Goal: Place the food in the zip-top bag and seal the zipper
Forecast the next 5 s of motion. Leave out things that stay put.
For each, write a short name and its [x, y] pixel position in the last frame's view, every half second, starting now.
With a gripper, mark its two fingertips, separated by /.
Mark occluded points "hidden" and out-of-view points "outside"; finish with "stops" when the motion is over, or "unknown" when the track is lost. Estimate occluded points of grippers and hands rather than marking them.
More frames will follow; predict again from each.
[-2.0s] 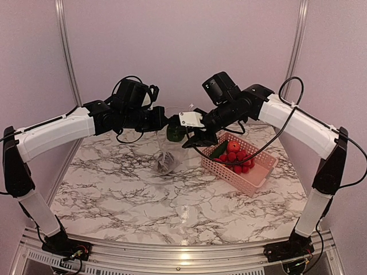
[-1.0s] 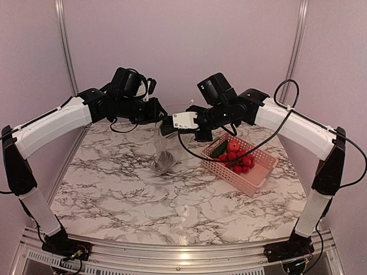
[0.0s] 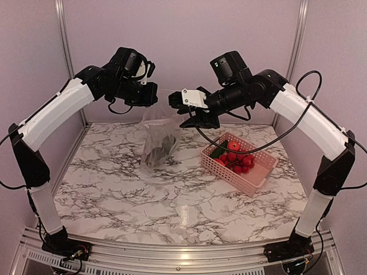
clear zip-top bag: [162, 130] [161, 135] [161, 136] [160, 135] [161, 135] [161, 136] [160, 136] [161, 135] [162, 137] [160, 138] [159, 139]
bunch of red lychees: [237, 161] [237, 161] [237, 161] [237, 161] [237, 161] [237, 159] [233, 129] [210, 102] [185, 90] [174, 106] [175, 124]
robot's left gripper: [156, 100]/[156, 100] [154, 113]/[154, 114] [155, 116]/[155, 116] [154, 113]/[154, 113] [152, 115]/[157, 115] [148, 114]/[154, 114] [149, 116]/[149, 116] [153, 115]/[153, 115] [157, 116]/[157, 116] [156, 113]/[157, 113] [155, 111]/[155, 111]
robot's right gripper: [182, 126]/[180, 113] [227, 111]/[229, 105] [237, 143]/[238, 139] [233, 164]/[232, 156] [231, 170]/[230, 161] [229, 158]/[229, 158] [229, 124]/[229, 124] [211, 84]/[211, 83] [190, 69]/[190, 69] [178, 90]/[178, 90] [177, 109]/[177, 108]

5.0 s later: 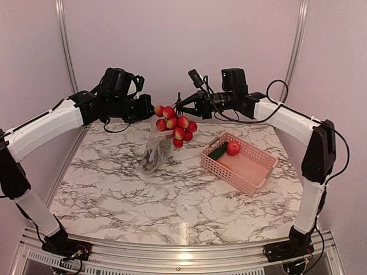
clear zip-top bag: [159, 139] [157, 140] [159, 146] [159, 151] [152, 157] [152, 157] [151, 158] [151, 158] [148, 158] [144, 161] [142, 163]
dark green round vegetable: [164, 147] [162, 148] [156, 148] [151, 148] [146, 152] [146, 152] [146, 152] [146, 152] [144, 152] hidden hidden
dark purple eggplant: [150, 160] [149, 160] [149, 161] [146, 162] [140, 163] [139, 163] [139, 164] [138, 163] [135, 162] [130, 162] [130, 163]
bunch of red lychees: [175, 123] [175, 129] [177, 147] [179, 146] [167, 162] [165, 162] [164, 162] [164, 158] [160, 161] [150, 166] [150, 168]
robot's left gripper: [155, 111]/[155, 111] [155, 109]/[155, 109] [168, 117]/[168, 117] [175, 125]/[175, 125] [161, 133]/[161, 133] [156, 135]/[156, 135] [156, 137]/[156, 137] [159, 141]/[159, 141] [154, 137]/[154, 137] [158, 142]/[158, 142] [152, 143]/[152, 143]
robot's right gripper: [177, 109]/[177, 108] [173, 114]/[173, 113] [172, 132]/[172, 132] [174, 128]/[177, 128] [176, 137]/[181, 138] [187, 168]/[193, 164] [173, 173]/[176, 170] [171, 155]/[173, 152] [157, 155]/[159, 153] [151, 163]/[153, 162] [161, 164]/[166, 162]

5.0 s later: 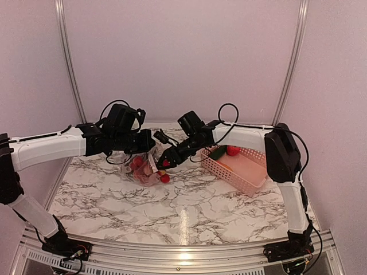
clear zip-top bag: [142, 163] [141, 161] [141, 160] [140, 160] [139, 160] [139, 160] [139, 160] [139, 160] [139, 160] [141, 157] [142, 154]
bunch of red lychees: [150, 168] [148, 167] [146, 166] [144, 165] [142, 165] [141, 165] [141, 166] [142, 164] [143, 165] [149, 160] [150, 156]
robot's left gripper: [154, 143]/[154, 143] [147, 140]/[147, 140] [145, 138]/[145, 138] [145, 138]/[145, 138] [145, 139]/[145, 139] [146, 140]/[146, 140] [146, 140]/[146, 140] [147, 141]/[147, 141] [147, 142]/[147, 142] [153, 147]/[153, 147] [149, 141]/[149, 141]
robot's right gripper: [157, 167]/[162, 165] [170, 164]/[175, 161] [160, 183]/[164, 178] [157, 177]/[162, 172] [158, 179]/[159, 178] [157, 168]/[161, 165] [151, 183]/[154, 180] [152, 177]/[154, 176] [152, 173]/[154, 172] [156, 153]/[159, 152] [157, 152]/[160, 150]

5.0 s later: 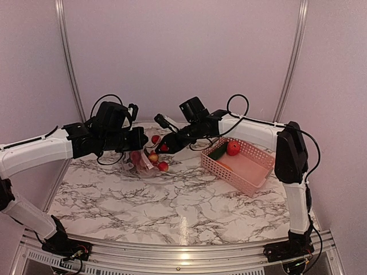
clear zip-top bag: [142, 154] [139, 155] [141, 158] [135, 163] [132, 161] [130, 161] [129, 162] [129, 162] [128, 163] [132, 163] [135, 161]
bunch of red lychees: [150, 156] [151, 155] [151, 159] [140, 168] [134, 168] [131, 169] [129, 169] [128, 170] [128, 170] [132, 166] [134, 166]
robot's left gripper: [147, 140]/[148, 140] [135, 141]/[135, 141] [145, 146]/[146, 146] [137, 146]/[138, 146] [126, 143]/[126, 143] [122, 142]/[122, 142] [123, 143]/[123, 143] [125, 143]/[125, 143] [125, 144]/[125, 144] [134, 148]/[134, 148] [138, 144]/[138, 144]
robot's right gripper: [157, 152]/[160, 149] [162, 151]/[167, 148] [146, 146]/[149, 143] [135, 172]/[140, 169] [156, 154]/[161, 147] [152, 187]/[155, 176] [142, 186]/[146, 180] [141, 183]/[143, 181] [140, 183]/[142, 181] [139, 161]/[141, 159] [134, 160]/[137, 158]

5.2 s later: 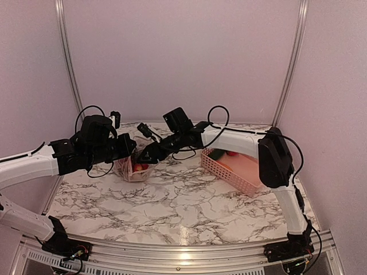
clear zip-top bag: [135, 160] [136, 159] [136, 159] [137, 159] [137, 160] [138, 160] [138, 160] [138, 160] [138, 159] [153, 152] [169, 147]
dark green round vegetable: [140, 156] [142, 156] [142, 155] [142, 155] [142, 156] [143, 157] [143, 157] hidden hidden hidden [173, 176]
bunch of red lychees: [135, 167] [135, 166] [136, 166] [136, 166] [136, 166] [136, 167] [136, 167] [136, 166] [135, 166] [151, 160] [169, 156]
round red apple: [233, 148] [233, 148] [233, 148] [227, 147] [206, 145] [184, 142] [159, 143] [150, 152] [147, 160] [162, 148] [178, 138]
robot's left gripper: [135, 144]/[136, 144] [135, 143]/[135, 143] [137, 143]/[137, 143] [138, 144]/[139, 144] [141, 144]/[141, 144] [143, 146]/[144, 146] [143, 146]/[143, 146] [141, 142]/[141, 142] [139, 140]/[139, 140] [138, 139]/[138, 139] [154, 111]/[154, 111]
robot's right gripper: [139, 160]/[144, 157] [190, 117]/[197, 112] [226, 133]/[239, 123] [229, 152]/[239, 143] [231, 151]/[238, 145] [205, 126]/[210, 119] [157, 147]/[160, 142] [142, 162]/[146, 157] [145, 154]/[152, 147] [197, 131]/[207, 122] [230, 150]/[237, 140]

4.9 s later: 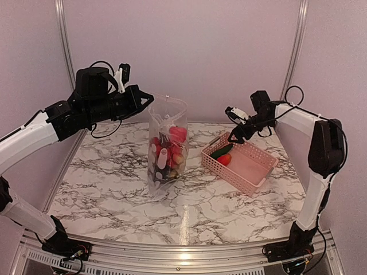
clear zip-top bag: [167, 144] [173, 157] [173, 161] [160, 159] [149, 157] stops
dark green round vegetable: [171, 174] [181, 186] [181, 189] [159, 186] [139, 183] stops
dark purple eggplant: [159, 174] [171, 188] [171, 190] [149, 183] [128, 177] stops
bunch of red lychees: [167, 154] [177, 166] [177, 169] [159, 169] [143, 168] stops
round red apple: [177, 135] [179, 148] [177, 151] [166, 153] [156, 155] [156, 155] [157, 156] [157, 157] stops
red-orange mango: [223, 160] [223, 160] [221, 161] [220, 161] [219, 162] [219, 161] [219, 160] [219, 160] [223, 151] [208, 129] [185, 116]
robot's left gripper: [152, 99]/[153, 99] [153, 124]/[153, 123] [151, 125]/[151, 125] [149, 111]/[149, 111] [152, 125]/[152, 125] [152, 126]/[152, 125] [153, 126]/[153, 126] [153, 127]/[153, 127] [153, 128]/[153, 128] [155, 129]/[155, 129] [152, 126]/[152, 126]
robot's right gripper: [228, 141]/[236, 132] [227, 162]/[234, 150] [224, 169]/[226, 159] [229, 172]/[231, 158] [219, 170]/[221, 154] [218, 170]/[220, 157] [232, 152]/[234, 140] [222, 162]/[222, 149] [223, 164]/[223, 157] [209, 132]/[210, 124] [168, 131]/[167, 124]

